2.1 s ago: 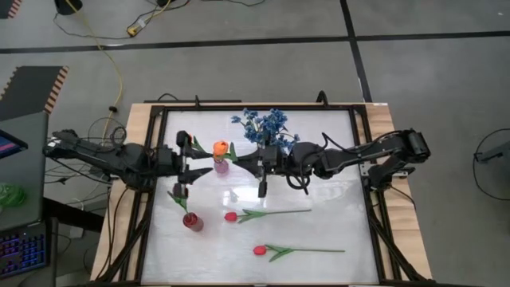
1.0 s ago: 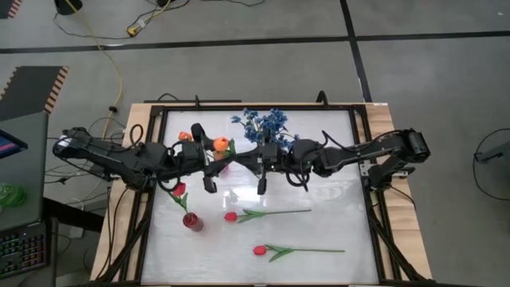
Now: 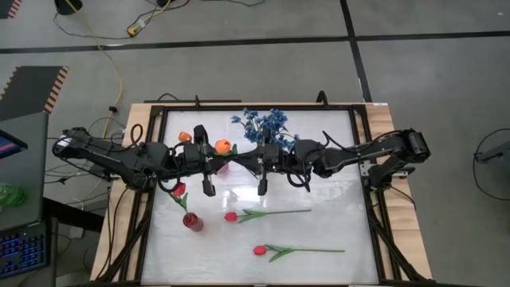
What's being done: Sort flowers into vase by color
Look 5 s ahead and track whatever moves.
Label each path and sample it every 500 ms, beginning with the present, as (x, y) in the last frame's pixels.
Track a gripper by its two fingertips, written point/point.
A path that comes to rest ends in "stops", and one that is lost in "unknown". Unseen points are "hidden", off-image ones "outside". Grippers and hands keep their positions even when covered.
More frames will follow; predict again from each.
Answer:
orange tulip: (235, 159) (215, 147) (195, 136) (175, 125) (175, 102) (191, 96) (206, 105) (215, 114) (217, 118) (219, 122) (221, 124)
robot's left gripper: (237, 153)/(237, 153) (237, 154)/(237, 155) (219, 153)/(219, 153) (177, 120)/(177, 120) (173, 93)/(173, 93) (197, 89)/(197, 89) (210, 99)/(210, 99) (217, 108)/(217, 108) (219, 110)/(219, 110) (222, 116)/(222, 116) (223, 117)/(223, 118)
robot's right gripper: (233, 158)/(233, 156) (233, 168)/(233, 159) (258, 164)/(258, 150) (270, 166)/(270, 154) (262, 174)/(262, 163) stops

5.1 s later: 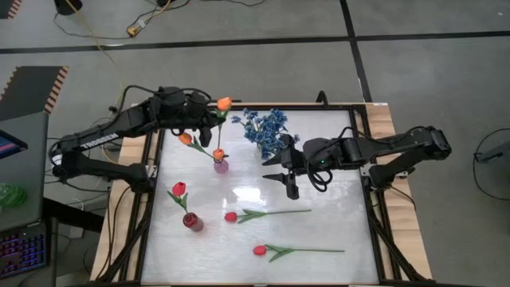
orange tulip: (222, 124) (225, 127) (225, 128) (225, 131) (227, 136) stops
robot's left gripper: (224, 119)/(225, 119) (228, 123)/(228, 123) (228, 124)/(228, 124) (226, 124)/(227, 127) (215, 124)/(217, 130) (201, 130)/(202, 137) (195, 146)/(195, 154) (214, 161)/(213, 170) (221, 165)/(221, 174) stops
robot's right gripper: (264, 177)/(263, 165) (264, 177)/(263, 165) (264, 177)/(263, 165) (264, 177)/(263, 165) (264, 177)/(264, 165) (267, 186)/(266, 175) (267, 205)/(265, 193) (260, 215)/(258, 204) (262, 219)/(261, 209) stops

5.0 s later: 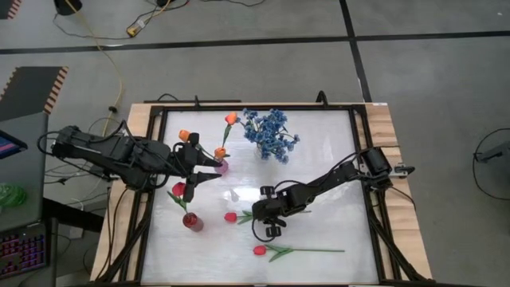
red tulip: (260, 215) (264, 209) (269, 203) (271, 200) (268, 196) (248, 189) (228, 181) (215, 175) (212, 170) (211, 165) (211, 165)
robot's left gripper: (221, 166)/(221, 174) (221, 166)/(221, 174) (215, 173)/(214, 182) (205, 167)/(204, 176) (192, 159)/(192, 167) (184, 147)/(184, 154) (186, 157)/(185, 164) (186, 157)/(185, 165) (190, 162)/(188, 170) (199, 159)/(198, 168) (208, 156)/(208, 165)
robot's right gripper: (261, 216)/(261, 211) (262, 212)/(262, 211) (269, 204)/(269, 203) (270, 200)/(270, 199) (267, 197)/(267, 196) (260, 184)/(260, 183) (229, 178)/(229, 176) (217, 177)/(217, 176) (213, 173)/(213, 172) (213, 167)/(213, 166) (213, 167)/(213, 166)

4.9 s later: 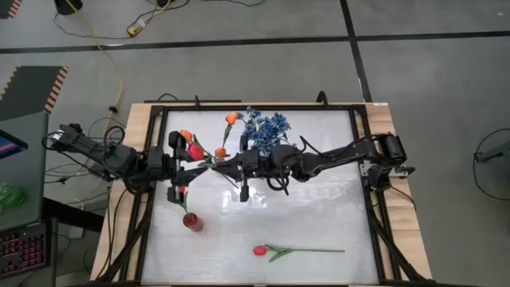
red tulip: (211, 165) (212, 167) (208, 167) (186, 163) (157, 174) (156, 187) (160, 190) (166, 192) (173, 197) (175, 199) (171, 197)
robot's left gripper: (208, 157)/(208, 166) (208, 160)/(208, 161) (207, 161)/(207, 161) (181, 152)/(181, 153) (144, 167)/(144, 167) (151, 181)/(151, 181) (156, 182)/(156, 183) (162, 186)/(162, 186) (170, 190)/(169, 192) (172, 186)/(167, 194) (166, 183)/(159, 191)
robot's right gripper: (213, 167)/(213, 166) (213, 168)/(213, 166) (213, 172)/(213, 168) (215, 186)/(214, 174) (216, 197)/(215, 185) (229, 201)/(227, 190) (239, 211)/(236, 200) stops

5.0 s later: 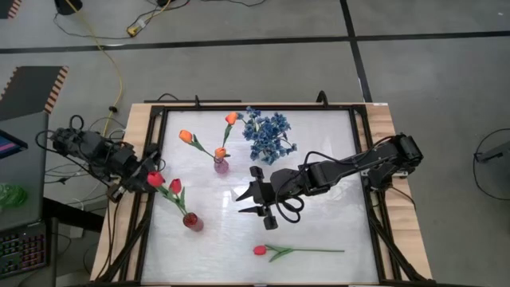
red tulip: (171, 197) (171, 197) (174, 200) (175, 200) (175, 202) (175, 202) (176, 204) stops
red tulip: (291, 251) (291, 251) (291, 251) (291, 251) (291, 251) (291, 251) (291, 251) (291, 251) (291, 249) (284, 247) (257, 225)
robot's left gripper: (166, 183)/(159, 191) (165, 185)/(160, 192) (165, 188)/(161, 194) (166, 182)/(163, 188) (166, 141)/(167, 147) (177, 143)/(177, 150) (191, 157)/(192, 165) (195, 161)/(195, 169) stops
robot's right gripper: (240, 212)/(237, 201) (240, 212)/(237, 201) (240, 212)/(237, 201) (246, 212)/(243, 201) (253, 216)/(250, 206) (288, 228)/(287, 218) (296, 248)/(297, 238) (298, 255)/(299, 245) (297, 249)/(297, 245) (294, 247)/(294, 246) (265, 221)/(265, 221)

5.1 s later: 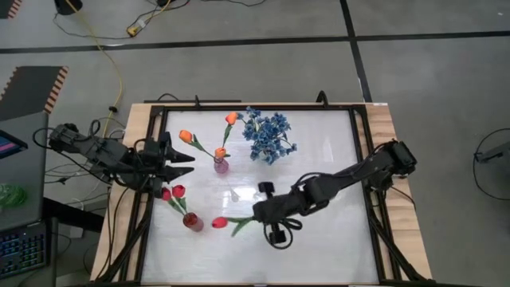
red tulip: (251, 220) (231, 222) (218, 219) (209, 214) (201, 208) (199, 206) (197, 207) (194, 210) (192, 215) (194, 219) (202, 218)
robot's right gripper: (256, 220)/(256, 219) (225, 219)/(225, 219) (222, 213)/(222, 212) (205, 213)/(205, 212) (194, 209)/(194, 209) (194, 209)/(194, 208) (192, 209)/(192, 209) (189, 211)/(189, 211) (187, 214)/(187, 214) (188, 218)/(187, 211) (194, 218)/(192, 207)

